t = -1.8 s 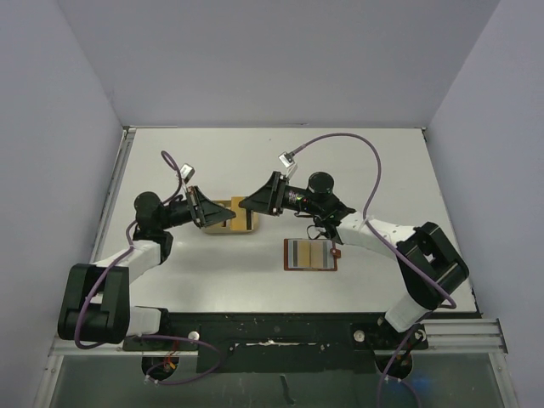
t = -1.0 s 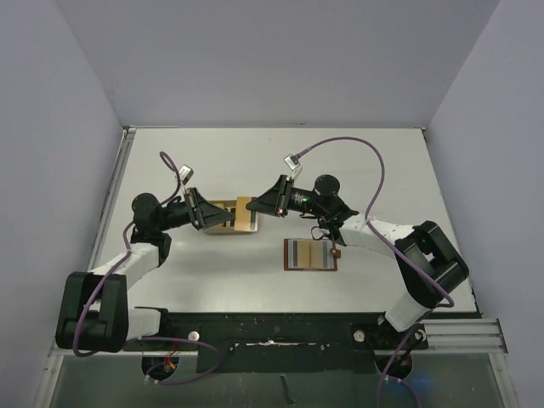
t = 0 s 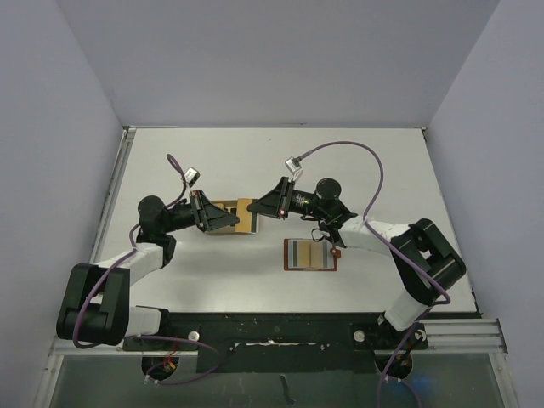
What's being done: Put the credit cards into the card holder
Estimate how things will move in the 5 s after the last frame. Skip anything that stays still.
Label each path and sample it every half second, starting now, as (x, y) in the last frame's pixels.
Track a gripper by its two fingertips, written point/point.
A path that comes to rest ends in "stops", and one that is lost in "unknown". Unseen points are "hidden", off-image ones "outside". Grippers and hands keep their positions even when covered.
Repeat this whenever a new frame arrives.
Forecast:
gold card with black stripe: (246, 216) (248, 218) (250, 220) (265, 224) (289, 229) (313, 235) (338, 241) (356, 246) (362, 253) (355, 252) (352, 251)
plain gold card: hidden (246, 218) (246, 218) (246, 218) (253, 221) (274, 231) (295, 242) (311, 249) stops
brown card holder: (310, 255) (310, 255) (310, 255) (310, 255) (312, 255) (315, 255) (319, 255) (321, 255) (321, 255) (319, 255) (316, 254)
robot's left gripper: (239, 219)/(239, 219) (240, 220)/(240, 220) (240, 220)/(240, 220) (239, 221)/(239, 221) (243, 221)/(243, 221) (273, 237)/(273, 237) (296, 242)/(296, 242) (307, 246)/(307, 246) (308, 251)/(308, 251) stops
robot's right gripper: (247, 208)/(248, 208) (251, 210)/(251, 210) (252, 213)/(252, 213) (262, 215)/(262, 215) (298, 220)/(298, 220) (338, 236)/(338, 236) (356, 236)/(356, 236) (364, 235)/(364, 235) (366, 246)/(366, 246) (359, 246)/(359, 246) (357, 245)/(357, 245)

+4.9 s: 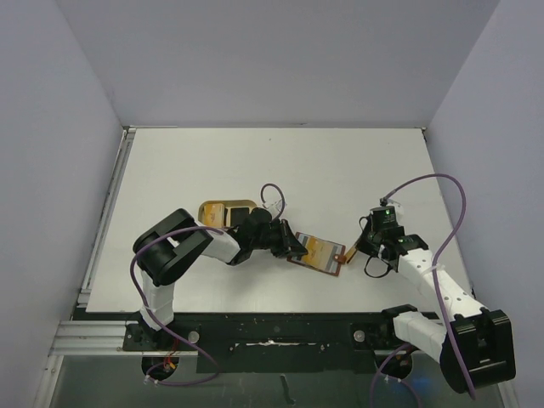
gold card with black stripe: (353, 252) (348, 249) (345, 246) (344, 245) (344, 245) (344, 244) (344, 245) (345, 248) stops
plain gold card: (313, 251) (308, 248) (303, 247) (303, 247) (302, 247) (302, 248) (303, 249) (305, 250) (308, 251) stops
robot's left gripper: (308, 251)/(308, 251) (305, 246)/(305, 246) (299, 245)/(299, 245) (299, 244)/(299, 244) (299, 245)/(299, 245) (298, 248)/(298, 248) (299, 250)/(299, 250) (302, 250)/(302, 250) (303, 250)/(303, 250) (306, 251)/(306, 251) (308, 249)/(308, 249)
robot's right gripper: (357, 245)/(357, 245) (352, 243)/(352, 243) (349, 241)/(349, 241) (347, 240)/(347, 240) (347, 240)/(347, 240) (347, 240)/(347, 240) (345, 242)/(345, 242) (350, 241)/(350, 241) (350, 244)/(350, 244) (346, 241)/(346, 241) (345, 241)/(345, 241)

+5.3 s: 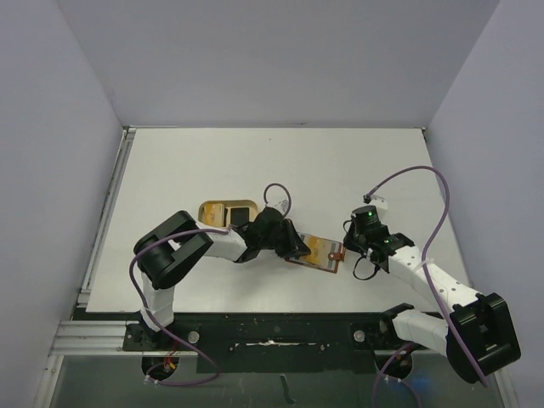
robot's left gripper: (310, 252)/(310, 252) (315, 253)/(316, 253) (308, 250)/(313, 249) (311, 249)/(315, 249) (315, 250)/(319, 251) (305, 241)/(312, 241) (288, 233)/(297, 234) (291, 239)/(300, 240) stops

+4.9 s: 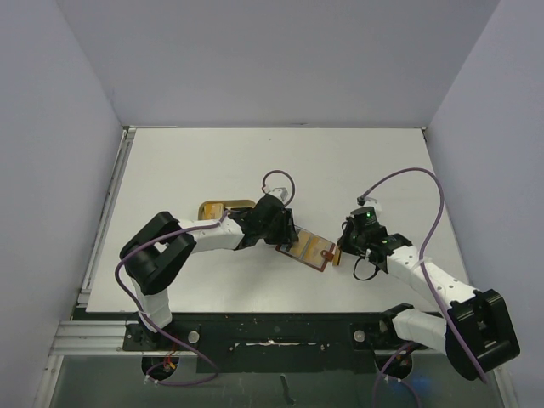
gold card with black stripe: (337, 254) (337, 255) (337, 255) (336, 255) (336, 255) (336, 255) (341, 252) (333, 245) (319, 247) stops
robot's left gripper: (289, 239)/(297, 239) (302, 245)/(309, 244) (297, 239)/(305, 239) (288, 238)/(297, 239) (288, 240)/(297, 241) (299, 247)/(306, 247) (310, 247)/(315, 247) (296, 241)/(302, 241) (275, 240)/(281, 241) (282, 256)/(287, 256) (282, 255)/(286, 255)
robot's right gripper: (339, 243)/(339, 243) (338, 244)/(338, 244) (338, 244)/(338, 244) (338, 244)/(338, 244) (337, 245)/(337, 245) (337, 244)/(337, 244) (344, 240)/(344, 240) (334, 232)/(334, 232) (317, 240)/(317, 240) stops

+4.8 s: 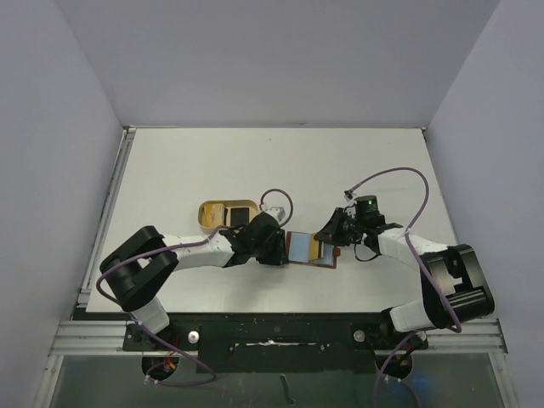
brown card holder: (311, 250) (309, 249) (308, 248) (308, 248) (308, 247) (307, 246) (306, 245) (306, 245) (316, 243) (324, 243) (324, 243)
robot's left gripper: (284, 260)/(288, 260) (281, 253)/(283, 253) (282, 255)/(283, 256) (282, 255)/(283, 255) (282, 255)/(283, 255) (282, 255)/(283, 255) (282, 255)/(283, 255) (283, 255)/(284, 255) (284, 254)/(285, 254) (285, 254)/(287, 254) (292, 234)/(294, 234)
robot's right gripper: (315, 238)/(315, 238) (314, 240)/(314, 240) (311, 239)/(311, 239) (310, 238)/(310, 238) (313, 235)/(313, 235) (308, 236)/(308, 236) (305, 236)/(305, 236) (303, 236)/(304, 236) (308, 229)/(316, 232) (320, 231)/(332, 235) (325, 231)/(338, 236)

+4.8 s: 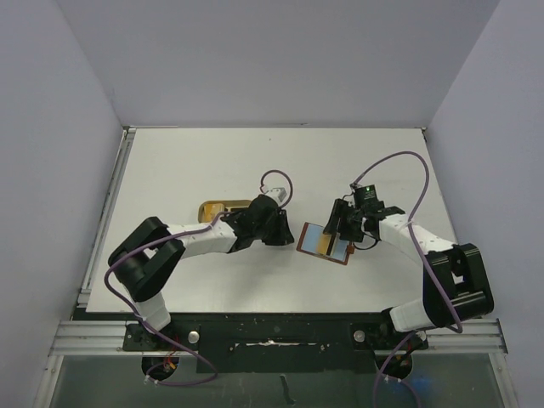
gold card with black stripe: (326, 243) (322, 243) (316, 244) (303, 248) (295, 253) stops
brown card holder: (325, 243) (323, 244) (320, 244) (315, 248) (308, 252) stops
robot's left gripper: (291, 239)/(293, 239) (291, 237)/(293, 237) (295, 242)/(296, 242) (292, 252)/(294, 251) (289, 243)/(291, 243) (285, 244)/(288, 244) (284, 249)/(286, 249) (285, 241)/(287, 241) (247, 212)/(257, 212) (215, 214)/(228, 214) (218, 213)/(226, 214)
robot's right gripper: (325, 232)/(338, 236) (323, 236)/(336, 242) (314, 236)/(322, 239) (305, 242)/(309, 243) (299, 246)/(303, 247) (311, 245)/(315, 246) (321, 244)/(325, 244) (327, 243)/(332, 244) (322, 230)/(332, 232) (319, 223)/(330, 225) (319, 223)/(329, 225)

